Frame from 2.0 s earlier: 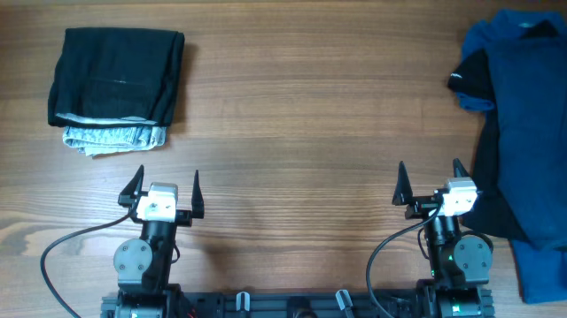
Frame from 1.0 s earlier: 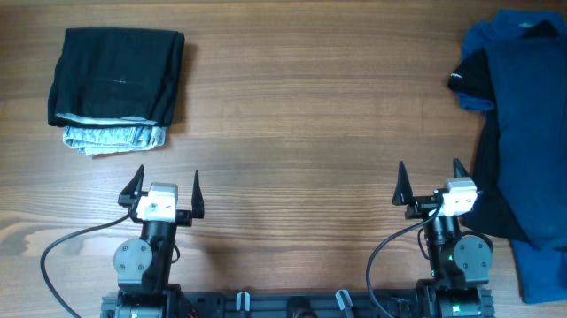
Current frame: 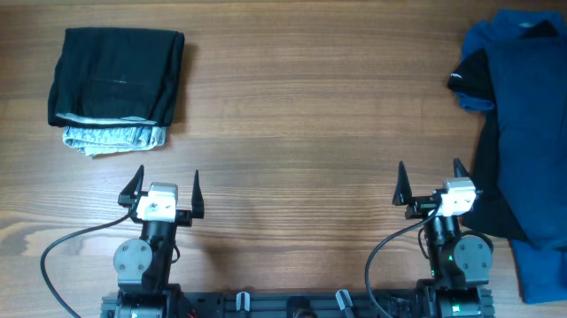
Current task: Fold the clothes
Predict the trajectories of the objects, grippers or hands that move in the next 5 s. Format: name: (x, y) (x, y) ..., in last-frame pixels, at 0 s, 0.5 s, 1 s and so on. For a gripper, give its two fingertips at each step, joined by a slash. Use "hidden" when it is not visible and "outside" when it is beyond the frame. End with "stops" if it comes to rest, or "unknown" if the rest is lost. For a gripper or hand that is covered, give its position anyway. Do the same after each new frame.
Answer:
dark blue shorts: (537, 134) (537, 134) (537, 134) (537, 134) (537, 134) (510, 124) (363, 106) (319, 105) (315, 107) stops
robot's left gripper: (144, 166)/(194, 171) (144, 166)/(194, 171) (144, 166)/(194, 171) (144, 166)/(194, 171) (144, 166)/(194, 171) (144, 166)/(194, 171) (144, 166)/(194, 171) (144, 166)/(194, 171) (159, 159)/(208, 173) (184, 106)/(225, 121) (230, 110)/(253, 121)
robot's right gripper: (403, 163)/(453, 159) (443, 122)/(505, 122) (484, 39)/(535, 43) (481, 62)/(512, 66) (496, 67)/(518, 70) (483, 41)/(484, 41) (250, 78)/(254, 76) (260, 108)/(289, 98) (393, 106)/(423, 114) (391, 103)/(418, 111) (398, 106)/(401, 106)

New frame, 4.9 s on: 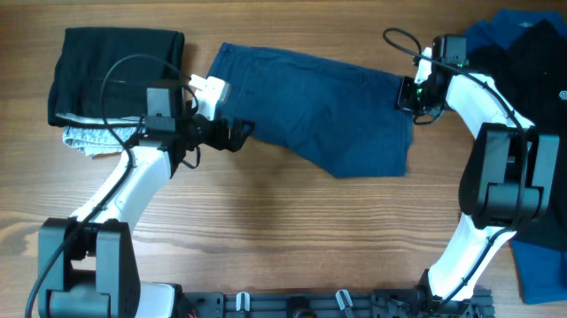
dark blue shorts: (315, 107) (315, 107) (315, 107) (315, 107) (315, 115) (316, 121) (320, 118) (323, 98) (325, 78) (320, 79) (314, 84)
robot's left gripper: (220, 113)/(251, 126) (224, 61)/(246, 65) (216, 29)/(239, 30) (221, 45)/(241, 47) (230, 54)/(230, 54) (252, 80)/(252, 80) (252, 78)/(252, 78) (253, 49)/(253, 49) (249, 37)/(249, 37) (223, 16)/(224, 16) (203, 74)/(203, 74)
robot's right gripper: (400, 103)/(400, 103) (389, 89)/(404, 93) (401, 66)/(418, 70) (387, 81)/(406, 84) (397, 96)/(397, 96) (401, 117)/(401, 117) (401, 113)/(401, 114) (402, 70)/(402, 70) (400, 54)/(400, 54) (409, 45)/(409, 45) (401, 114)/(402, 114)

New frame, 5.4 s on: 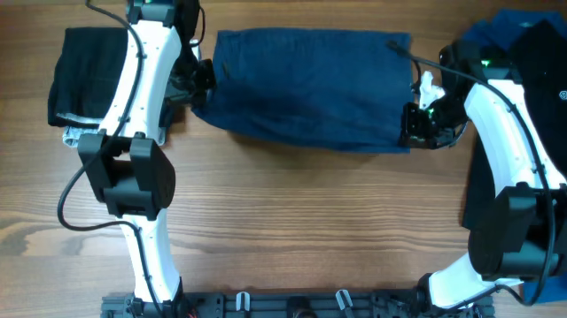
dark blue shorts: (309, 87) (310, 96) (311, 104) (312, 105) (312, 106) (313, 114) (313, 122) stops
robot's left gripper: (201, 107)/(201, 107) (185, 156)/(210, 151) (196, 128)/(216, 123) (201, 132)/(215, 128) (209, 147)/(214, 146) (199, 166)/(199, 166) (184, 193)/(210, 183) (209, 132)/(227, 126) (227, 135)/(236, 133) (216, 165)/(218, 164) (209, 166)/(230, 159)
robot's right gripper: (401, 144)/(401, 144) (382, 183)/(410, 193) (384, 171)/(404, 179) (383, 186)/(383, 186) (384, 190)/(385, 190) (403, 200)/(403, 200) (402, 192)/(427, 201) (407, 121)/(426, 128) (404, 123)/(427, 131) (404, 123)/(427, 130) (400, 145)/(425, 154)

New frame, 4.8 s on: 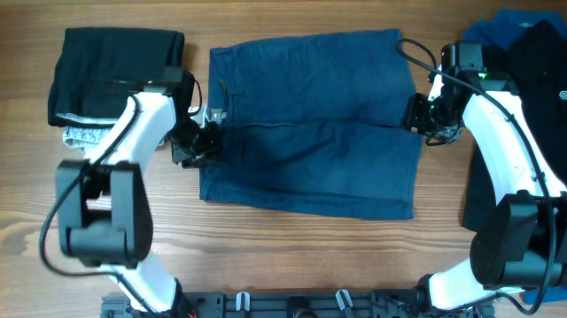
robot's right gripper: (403, 124)/(427, 132) (397, 177)/(420, 185) (397, 191)/(413, 200) (405, 205)/(405, 206) (419, 208)/(424, 212) (416, 155)/(433, 167) (410, 143)/(422, 150) (425, 154)/(426, 154) (422, 139)/(422, 139) (429, 160)/(429, 160) (408, 142)/(408, 142)

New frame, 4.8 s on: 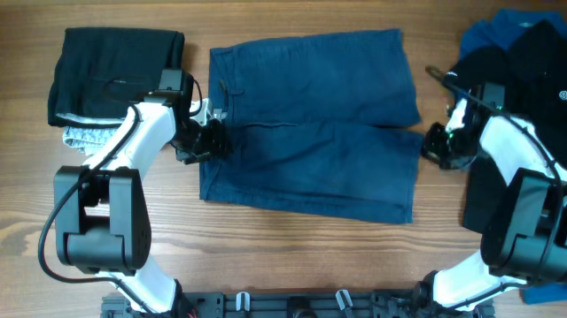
dark blue shorts: (313, 125) (323, 127) (330, 128) (332, 129) (332, 130) (327, 126) (322, 123) (320, 122) (310, 117) (305, 115) (305, 115)
robot's left gripper: (211, 157)/(232, 150) (211, 157)/(232, 150) (224, 160)/(247, 155) (227, 174)/(234, 174) (234, 122)/(234, 122) (260, 135)/(260, 135) (214, 93)/(214, 93) (260, 129)/(260, 129) (235, 103)/(235, 103) (228, 88)/(228, 88) (188, 109)/(199, 105)
robot's right gripper: (424, 156)/(424, 156) (422, 159)/(422, 159) (439, 161)/(441, 161) (439, 160)/(441, 161) (438, 159)/(441, 161) (437, 158)/(441, 160) (419, 144)/(426, 147) (384, 127)/(384, 128) (384, 115)/(387, 116) (390, 100)/(393, 100) (412, 118)/(422, 122)

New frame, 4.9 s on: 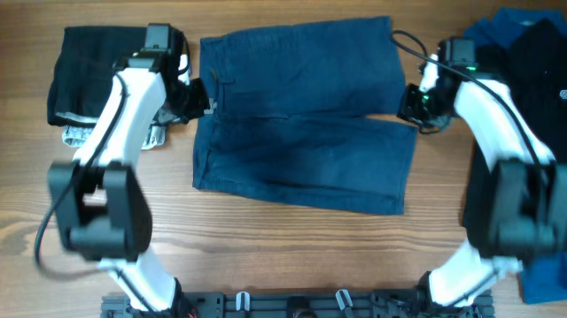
robot's left gripper: (197, 114)/(203, 113) (187, 133)/(217, 123) (201, 147)/(214, 142) (207, 141)/(209, 140) (207, 138)/(209, 137) (207, 138)/(210, 136) (207, 137)/(207, 137) (207, 137)/(209, 136) (188, 181)/(215, 169) (193, 191)/(218, 179) (193, 189)/(218, 177)
robot's right gripper: (400, 114)/(408, 117) (399, 199)/(409, 205) (393, 211)/(403, 217) (392, 211)/(403, 218) (389, 192)/(408, 203) (388, 195)/(404, 205) (394, 208)/(394, 208) (393, 204)/(416, 223) (394, 193)/(423, 213) (385, 211)/(412, 234) (380, 220)/(399, 242)

